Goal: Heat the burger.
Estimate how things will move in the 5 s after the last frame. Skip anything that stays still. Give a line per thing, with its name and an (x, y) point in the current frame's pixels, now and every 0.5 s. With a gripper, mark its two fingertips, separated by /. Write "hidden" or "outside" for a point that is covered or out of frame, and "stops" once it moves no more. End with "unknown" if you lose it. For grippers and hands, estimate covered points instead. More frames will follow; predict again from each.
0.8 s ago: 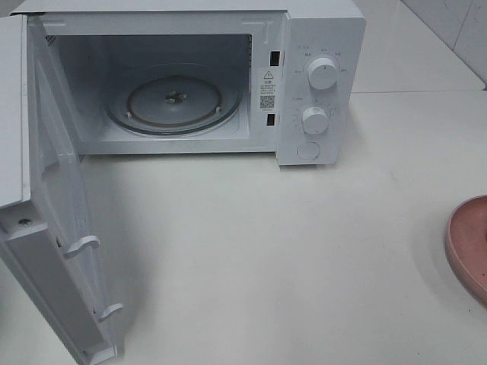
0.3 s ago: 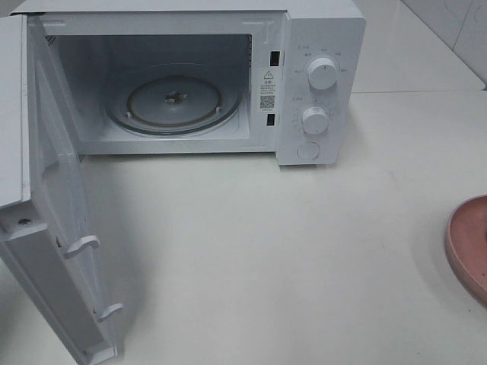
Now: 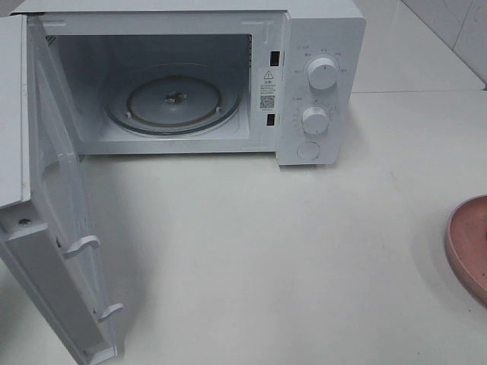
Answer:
white microwave door: (50, 193) (78, 186) (128, 151) (144, 117) (153, 96) (153, 92) stops
black robot gripper: outside (24, 179)/(27, 190) (97, 171)/(99, 181) (174, 140)/(176, 149) (235, 111)/(236, 121) (264, 103)/(264, 112) (273, 108)/(273, 116) (279, 113)/(278, 122) (300, 184)/(296, 193) (261, 261)/(255, 269) (174, 227)/(168, 233)

